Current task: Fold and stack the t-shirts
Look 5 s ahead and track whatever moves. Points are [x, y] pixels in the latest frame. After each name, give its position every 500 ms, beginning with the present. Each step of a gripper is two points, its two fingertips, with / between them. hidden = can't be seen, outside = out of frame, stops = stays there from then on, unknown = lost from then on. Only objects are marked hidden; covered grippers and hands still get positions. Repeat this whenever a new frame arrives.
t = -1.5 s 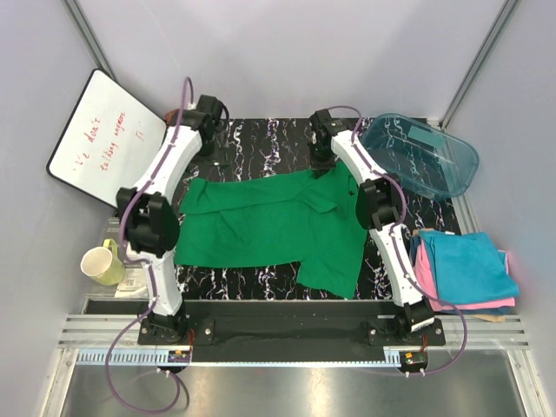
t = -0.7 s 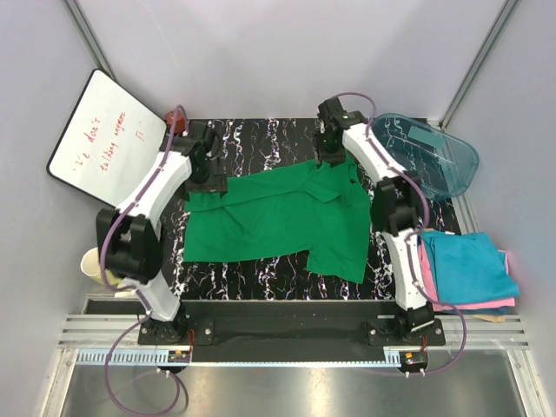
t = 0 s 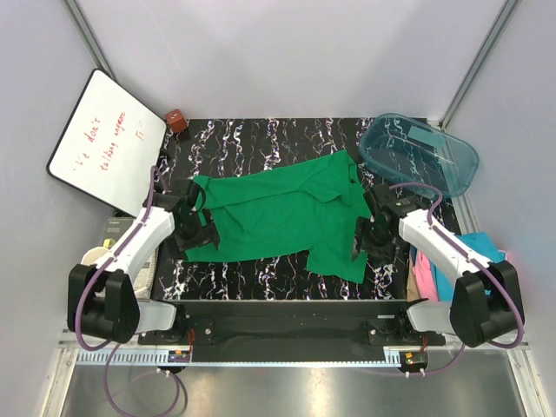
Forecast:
green t-shirt: [286, 215] [285, 215] [285, 215] [284, 213] [284, 213] [284, 207] [284, 199] [285, 194] stops
robot's left gripper: [188, 258]/[215, 247] [179, 267]/[204, 254] [171, 265]/[195, 251] [179, 266]/[195, 258] [183, 263]/[196, 257] [189, 249]/[189, 249] [187, 205]/[187, 205] [193, 201]/[193, 201] [176, 206]/[201, 195] [169, 198]/[197, 188] [185, 202]/[213, 195]
robot's right gripper: [353, 259]/[373, 265] [354, 273]/[369, 281] [356, 275]/[356, 275] [352, 253]/[352, 253] [350, 244]/[350, 244] [349, 236]/[349, 236] [345, 195]/[345, 195] [344, 171]/[344, 171] [336, 165]/[336, 165] [334, 151]/[351, 157] [321, 201]/[321, 201]

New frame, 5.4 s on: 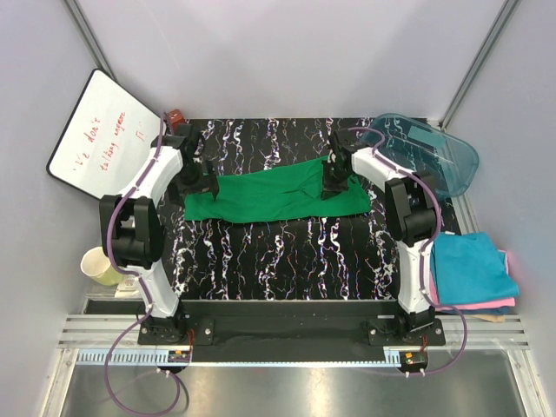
green t-shirt: [284, 193] [277, 184] [277, 183] [277, 183] [277, 183] [271, 185] [270, 193] [277, 203] stops
robot's left gripper: [185, 206]/[213, 199] [185, 207]/[213, 201] [183, 207]/[212, 202] [196, 196]/[221, 194] [218, 183]/[218, 183] [214, 199]/[214, 199] [246, 239]/[246, 239] [270, 232]/[270, 232] [226, 215]/[235, 216] [229, 227]/[229, 227] [226, 227]/[226, 227]
robot's right gripper: [323, 198]/[323, 198] [315, 176]/[315, 176] [304, 162]/[304, 162] [302, 156]/[302, 156] [325, 173]/[325, 173] [324, 182]/[324, 182] [314, 162]/[314, 162] [316, 158]/[316, 158] [308, 175]/[308, 175] [299, 215]/[299, 215] [284, 237]/[284, 237]

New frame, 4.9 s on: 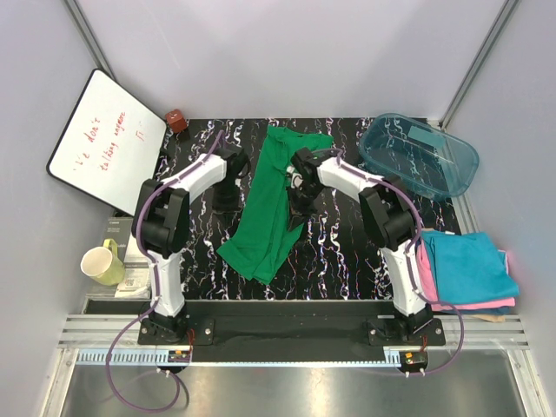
green t-shirt: [277, 203] [281, 208] [296, 205] [301, 205] [301, 205] [300, 205] [299, 202] [294, 199] stops
robot's left gripper: [227, 226]/[227, 226] [225, 227]/[225, 227] [231, 224]/[236, 224] [255, 255]/[274, 255] [281, 272]/[293, 271] [286, 277]/[286, 277] [285, 283]/[285, 283] [278, 276]/[282, 277] [308, 253]/[332, 260] [303, 260]/[317, 265] [308, 256]/[321, 262]
robot's right gripper: [289, 230]/[289, 230] [297, 253]/[297, 253] [331, 239]/[331, 239] [316, 211]/[323, 209] [293, 218]/[300, 217] [285, 222]/[285, 222] [277, 211]/[277, 211] [276, 204]/[276, 204] [342, 162]/[344, 162] [353, 182]/[355, 183] [351, 180]/[353, 181]

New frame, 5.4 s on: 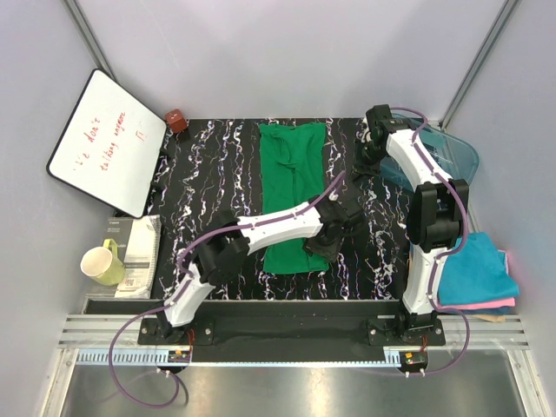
green t-shirt: [294, 198] [293, 199] [292, 199] [292, 199] [292, 199] [291, 200] [290, 201] [290, 202] [290, 202] [290, 200] [291, 184]
robot's left gripper: [313, 255]/[326, 260] [317, 260]/[317, 260] [305, 256]/[305, 256] [289, 254]/[306, 259] [302, 257]/[311, 260] [295, 261]/[295, 261] [254, 253]/[285, 258] [226, 272]/[254, 265] [247, 269]/[270, 263] [262, 262]/[262, 262] [267, 230]/[267, 230]
robot's right gripper: [350, 181]/[353, 182] [349, 181]/[352, 182] [348, 181]/[352, 182] [348, 183]/[352, 184] [348, 184]/[352, 185] [346, 184]/[350, 185] [339, 200]/[363, 208] [319, 260]/[339, 269] [313, 267]/[326, 275] [306, 265]/[306, 265] [305, 232]/[305, 232]

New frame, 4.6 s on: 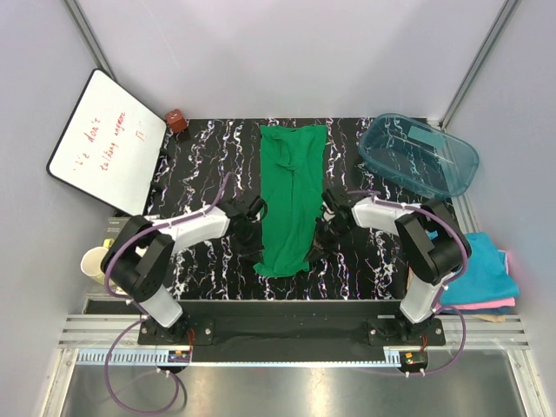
green t-shirt: [290, 200] [291, 183] [293, 173] stops
robot's left gripper: [262, 261]/[262, 261] [268, 224]/[268, 224] [267, 195]/[267, 195] [243, 188]/[269, 181] [236, 207]/[263, 202] [232, 209]/[259, 204] [225, 210]/[251, 204] [222, 215]/[249, 210] [244, 217]/[266, 210] [267, 211]/[268, 211] [269, 212]/[269, 212]
robot's right gripper: [306, 261]/[306, 261] [306, 225]/[306, 225] [315, 188]/[315, 188] [310, 176]/[314, 177] [312, 160]/[315, 161] [287, 200]/[287, 200] [288, 181]/[288, 181] [294, 168]/[294, 168] [330, 176]/[338, 178] [310, 211]/[321, 218] [318, 228]/[318, 228]

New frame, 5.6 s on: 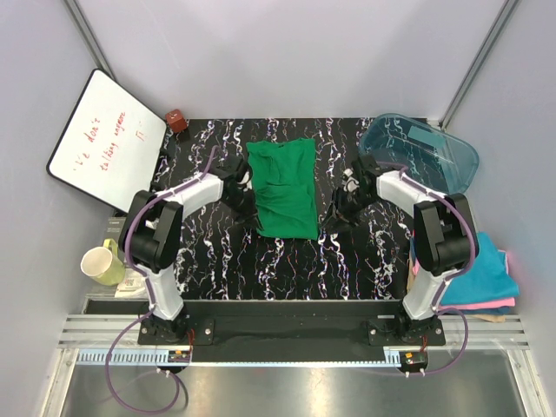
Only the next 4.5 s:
green t-shirt: [284, 189] [284, 191] [283, 191] [282, 198] [282, 188] [281, 179] stops
robot's left gripper: [261, 228]/[261, 228] [262, 234]/[262, 234] [262, 235]/[262, 235] [256, 240]/[256, 240] [266, 205]/[266, 205] [265, 179]/[265, 179] [250, 165]/[256, 161] [236, 169]/[252, 157] [231, 195]/[248, 183] [230, 197]/[247, 186]
robot's right gripper: [321, 228]/[329, 233] [317, 240]/[326, 247] [309, 232]/[311, 233] [315, 235]/[315, 235] [310, 210]/[310, 210] [306, 167]/[306, 167] [294, 150]/[303, 156] [294, 145]/[311, 154] [299, 162]/[318, 171] [292, 167]/[312, 173]

